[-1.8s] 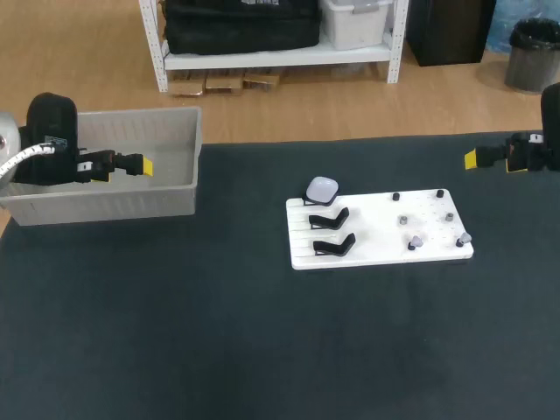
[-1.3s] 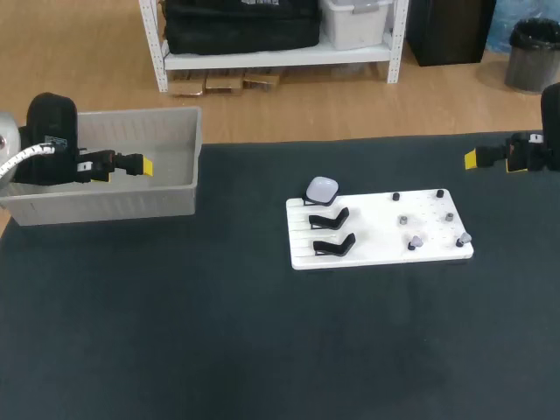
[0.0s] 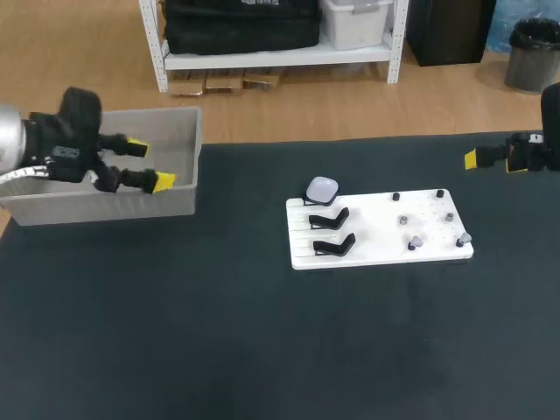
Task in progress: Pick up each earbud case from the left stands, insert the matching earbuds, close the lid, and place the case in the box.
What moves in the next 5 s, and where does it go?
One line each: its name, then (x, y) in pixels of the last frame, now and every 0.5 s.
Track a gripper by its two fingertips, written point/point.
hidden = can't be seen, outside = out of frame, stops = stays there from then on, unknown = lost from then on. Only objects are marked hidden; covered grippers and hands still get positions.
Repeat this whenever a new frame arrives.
robot's left gripper: (147, 151)/(170, 179) (224, 156)/(227, 198) (268, 162)/(265, 203) (271, 163)/(264, 201) (276, 165)/(281, 200) (291, 166)/(296, 200) (304, 170)/(313, 201) (313, 176)/(320, 202) (318, 182)/(323, 203) (319, 187)/(322, 201) (319, 191)/(321, 199)

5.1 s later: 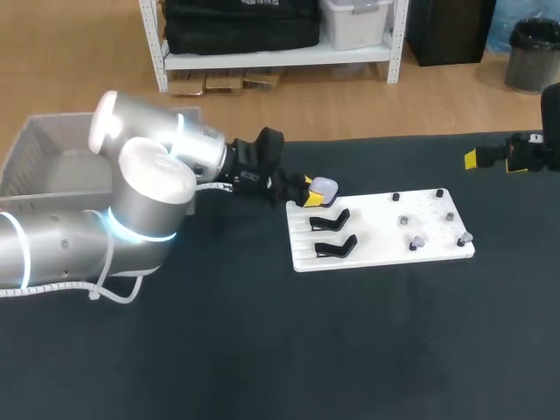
lavender earbud case: (323, 191) (319, 175) (330, 158) (347, 154) (351, 158) (352, 162) (348, 149) (340, 132) (341, 130) (343, 132) (347, 133)
robot's left gripper: (319, 191)/(321, 199) (315, 179)/(317, 187) (323, 156)/(324, 165) (345, 152)/(345, 162) (345, 160)/(345, 171) (348, 164)/(348, 175) (346, 154)/(346, 165) (340, 132)/(341, 142) (337, 134)/(338, 144) (338, 142)/(339, 151) (348, 137)/(351, 147)
robot's right gripper: (470, 164)/(509, 167) (470, 164)/(509, 167) (433, 172)/(472, 171) (380, 185)/(421, 180) (365, 180)/(406, 174) (366, 174)/(406, 170) (388, 166)/(429, 156) (448, 198)/(495, 183) (455, 200)/(507, 179) (452, 223)/(505, 204) (453, 238)/(503, 220)

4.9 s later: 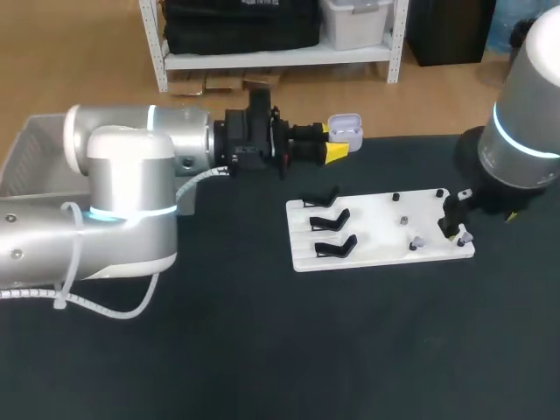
lavender earbud case: (346, 133) (350, 133) (355, 132) stops
lavender earbud: (466, 238) hidden hidden hidden hidden hidden hidden (466, 199) (453, 188) (432, 168) (410, 149)
robot's left gripper: (344, 138)/(346, 147) (356, 137)/(358, 146) stops
robot's right gripper: (454, 235)/(504, 216) (455, 247)/(502, 227) (464, 251)/(492, 237) (461, 247)/(484, 237) (461, 247)/(479, 239) (466, 244)/(474, 240) (470, 231)/(478, 228) (469, 210)/(479, 206) (463, 203)/(474, 199) (432, 182)/(444, 182) (410, 152)/(421, 154)

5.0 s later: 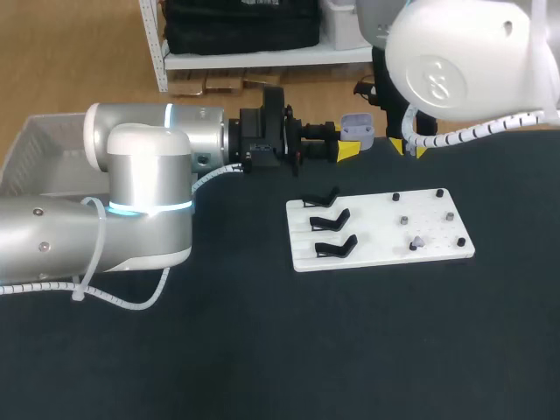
lavender earbud: (410, 149) (394, 138) (378, 127) (365, 120) (364, 125) stops
robot's right gripper: (410, 152)/(421, 154) (396, 139)/(405, 143) (370, 117)/(379, 121) (366, 123)/(375, 126) (365, 128)/(374, 132) (365, 132)/(374, 135) (360, 129)/(377, 134) (346, 109)/(384, 121) (372, 136)/(434, 153) (386, 140)/(447, 162) (397, 175)/(456, 192)

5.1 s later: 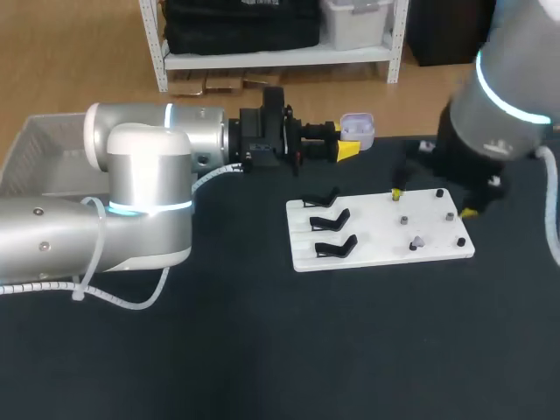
lavender earbud: (418, 242) (418, 242) (418, 242) (418, 242) (418, 242) (418, 242) (418, 242) (419, 237) (410, 205) (387, 162) (368, 134)
robot's right gripper: (400, 191)/(459, 207) (402, 240)/(456, 253) (394, 247)/(443, 260) (398, 243)/(434, 253) (408, 244)/(430, 250) (412, 247)/(430, 252) (414, 249)/(423, 251) (415, 242)/(424, 244) (409, 215)/(417, 214) (384, 160)/(393, 158) (364, 138)/(371, 134)

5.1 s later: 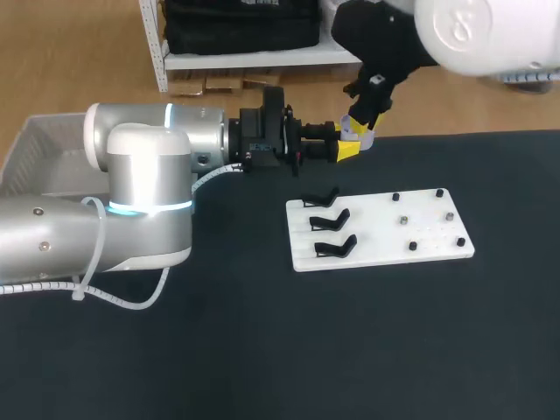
robot's right gripper: (362, 133)/(368, 128) (353, 124)/(359, 119) (352, 127)/(358, 123) (353, 130)/(359, 126) (353, 132)/(359, 127) (350, 133)/(356, 128) (347, 134)/(358, 124) (349, 131)/(361, 122) (351, 122)/(364, 113) (368, 136)/(369, 136) (358, 136)/(362, 134)

